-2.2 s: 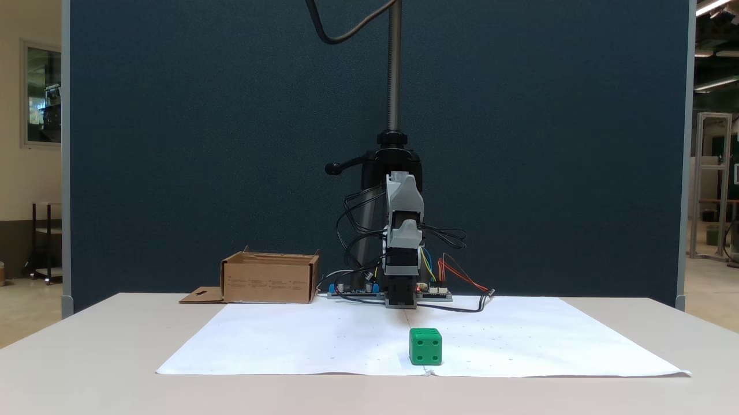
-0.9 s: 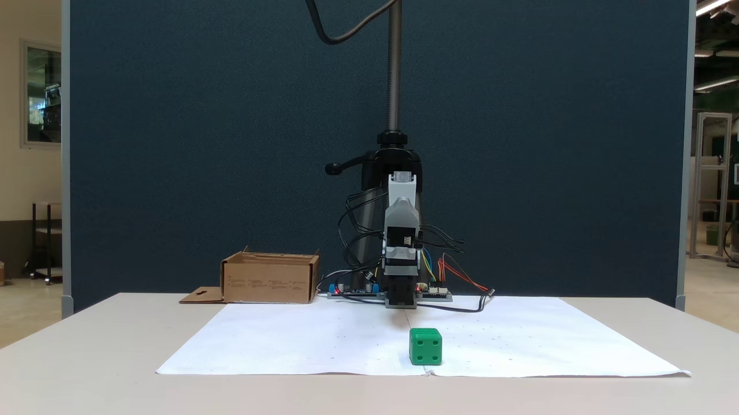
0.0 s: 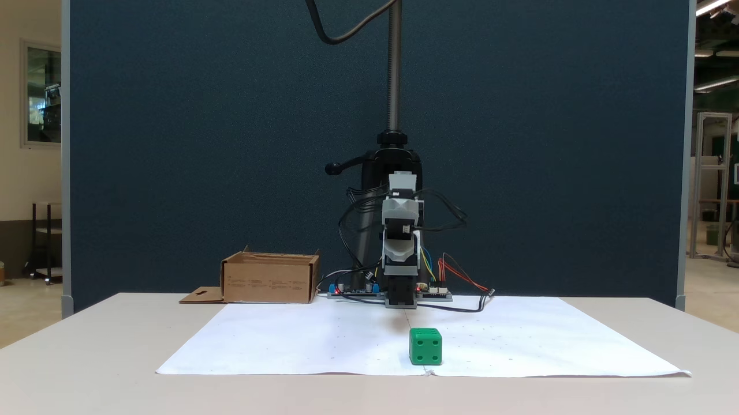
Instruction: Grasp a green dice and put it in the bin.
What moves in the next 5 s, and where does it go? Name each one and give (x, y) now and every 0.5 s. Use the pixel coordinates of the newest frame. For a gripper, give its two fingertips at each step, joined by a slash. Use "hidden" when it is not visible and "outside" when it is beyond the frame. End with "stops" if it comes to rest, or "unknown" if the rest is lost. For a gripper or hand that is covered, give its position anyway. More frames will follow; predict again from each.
robot gripper: (401, 203)/(400, 254) (402, 183)/(400, 232) (403, 175)/(402, 212) (406, 184)/(406, 212) (410, 194)/(410, 214) (419, 209)/(418, 227) (427, 224)/(426, 239) (431, 240)/(430, 252) (431, 256)/(430, 266) (431, 272)/(430, 279) (428, 284)/(427, 287)

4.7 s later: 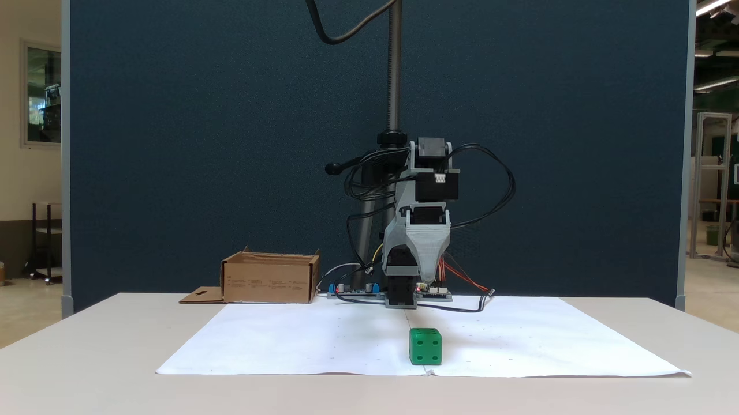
robot gripper: (428, 278)/(427, 282) (428, 289)/(427, 290) (428, 302)/(427, 301) (427, 318)/(425, 315) (427, 335)/(425, 329) (423, 347)/(423, 340) (420, 355)/(420, 346) (419, 364)/(419, 353) (421, 366)/(421, 355) (422, 363)/(421, 354) (415, 361)/(415, 353)

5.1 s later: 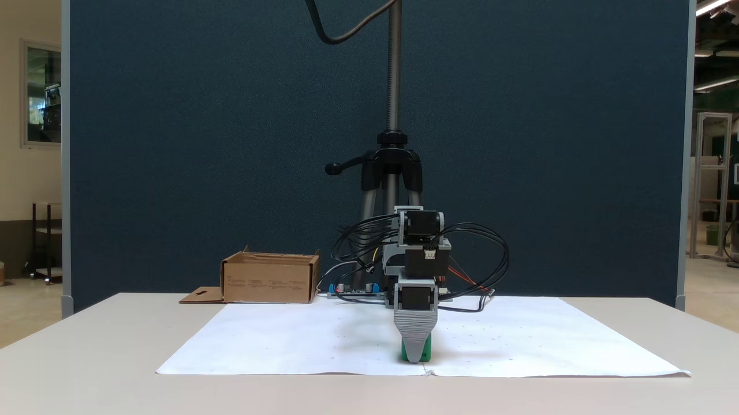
green dice: (416, 344) (376, 258) (292, 219) (270, 205) (266, 228) (267, 242) (264, 256) hidden hidden hidden hidden
robot gripper: (413, 361)/(413, 353) (369, 272)/(378, 272) (273, 225)/(303, 229) (252, 206)/(281, 216) (249, 231)/(278, 237) (250, 245)/(280, 248) (245, 243)/(281, 249) (249, 225)/(284, 238) (297, 193)/(319, 222) (377, 187)/(380, 228) (405, 209)/(401, 256)

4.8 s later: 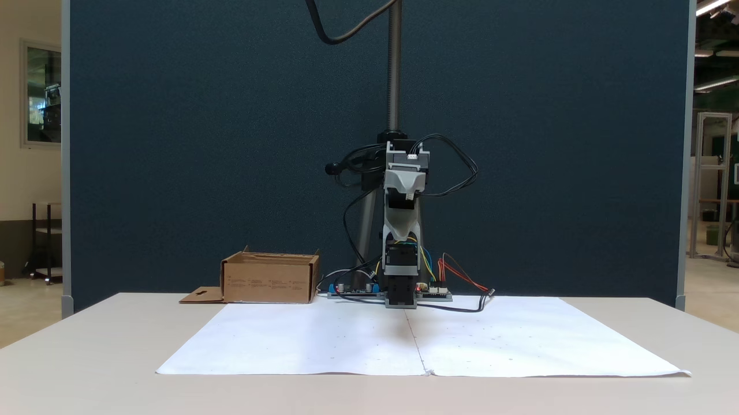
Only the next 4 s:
robot gripper: (406, 189)/(404, 237) (404, 238)/(397, 284) (405, 261)/(400, 306) (409, 222)/(407, 237) (412, 185)/(409, 221) (412, 179)/(409, 221) (410, 179)/(407, 221) (406, 180)/(404, 222) (403, 182)/(402, 222)

